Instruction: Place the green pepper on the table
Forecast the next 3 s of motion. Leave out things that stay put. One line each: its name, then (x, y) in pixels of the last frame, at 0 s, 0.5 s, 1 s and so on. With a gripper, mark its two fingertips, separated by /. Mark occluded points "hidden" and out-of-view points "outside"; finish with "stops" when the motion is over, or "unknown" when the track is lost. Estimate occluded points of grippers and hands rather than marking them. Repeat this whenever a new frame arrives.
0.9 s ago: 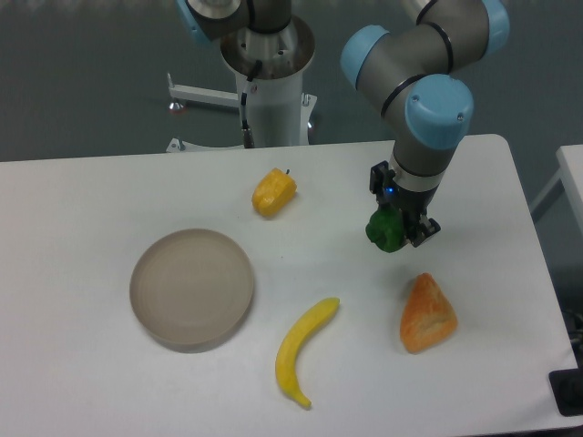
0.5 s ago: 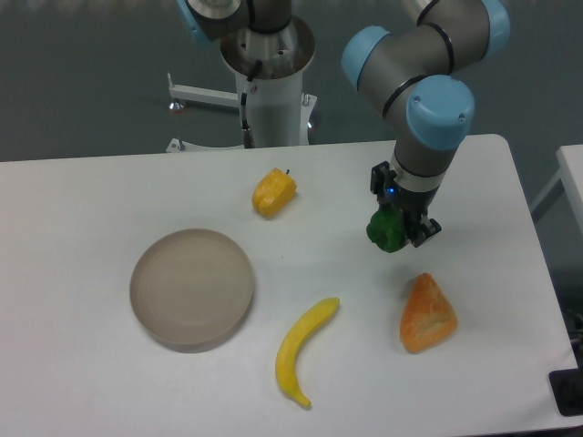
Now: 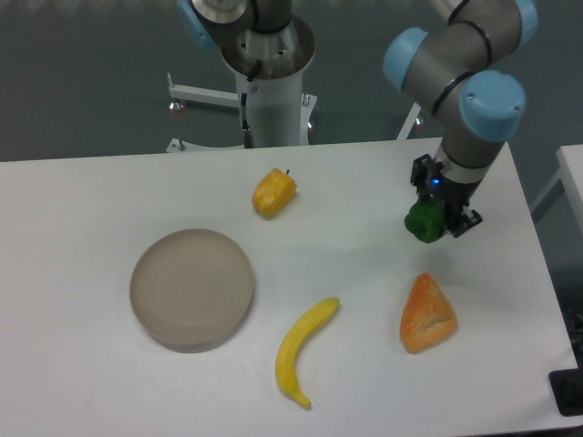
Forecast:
green pepper: (426, 220) (436, 205) (433, 209) (434, 213) (437, 214) stops
gripper: (440, 226)/(432, 215) (447, 211)/(440, 198) (446, 215)/(434, 192) (447, 226)/(427, 188) (431, 234)/(405, 193) (402, 257)/(371, 217) (388, 262)/(359, 221)

